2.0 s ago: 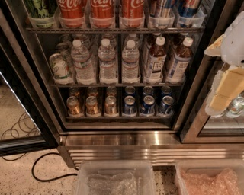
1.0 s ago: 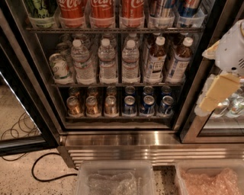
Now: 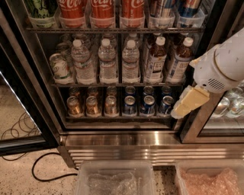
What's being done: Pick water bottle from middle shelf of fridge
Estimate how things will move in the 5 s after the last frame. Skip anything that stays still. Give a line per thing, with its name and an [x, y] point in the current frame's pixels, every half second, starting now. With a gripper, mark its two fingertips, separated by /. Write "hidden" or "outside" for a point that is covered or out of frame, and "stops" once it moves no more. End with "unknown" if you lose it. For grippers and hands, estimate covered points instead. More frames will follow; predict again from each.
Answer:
robot gripper with yellow fingers: [174, 117]/[189, 64] [164, 125]/[186, 75] [151, 125]/[180, 82] [139, 121]/[173, 85] [128, 114]/[164, 85] [122, 110]/[157, 86] [119, 107]/[153, 85] [112, 101]/[149, 81] [108, 93]/[147, 74] [106, 85]/[146, 67] [106, 84]/[147, 66]

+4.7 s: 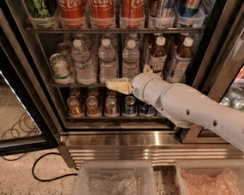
robot gripper with yellow fingers: [106, 83]/[146, 65] [106, 85]/[147, 67] [107, 83]/[146, 67] [108, 79]/[145, 65] [107, 78]/[143, 64] [113, 74]/[138, 64] [115, 73]/[138, 66] [116, 72]/[139, 65] [118, 66]/[141, 61] [118, 65]/[140, 59] [119, 63]/[138, 59]

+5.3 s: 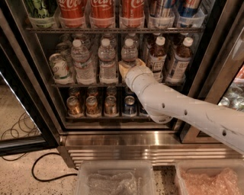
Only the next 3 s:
clear water bottle with white cap: [130, 61] [130, 60] [131, 58] [133, 56] [132, 57] [130, 60] [131, 67]
robot gripper with yellow fingers: [120, 62]/[138, 59] [120, 61]/[138, 58] [121, 58]/[140, 56] [123, 56]/[142, 53] [122, 58]/[142, 54] [119, 62]/[140, 58] [119, 69]/[142, 64]

